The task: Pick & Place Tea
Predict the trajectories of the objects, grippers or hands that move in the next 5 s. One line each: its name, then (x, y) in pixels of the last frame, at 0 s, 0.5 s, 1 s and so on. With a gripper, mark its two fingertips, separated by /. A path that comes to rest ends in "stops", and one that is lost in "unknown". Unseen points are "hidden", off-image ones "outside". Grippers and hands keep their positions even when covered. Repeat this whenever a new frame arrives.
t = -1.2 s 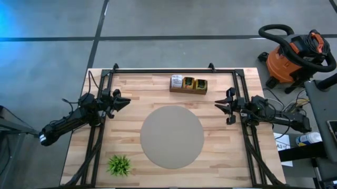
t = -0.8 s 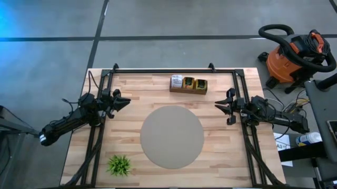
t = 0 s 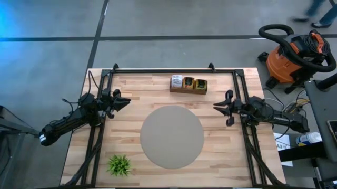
robot's left gripper: (132, 101)/(131, 102) (132, 101)/(131, 102) (132, 101)/(131, 102) (132, 103)/(131, 105) (134, 107)/(134, 110) stops

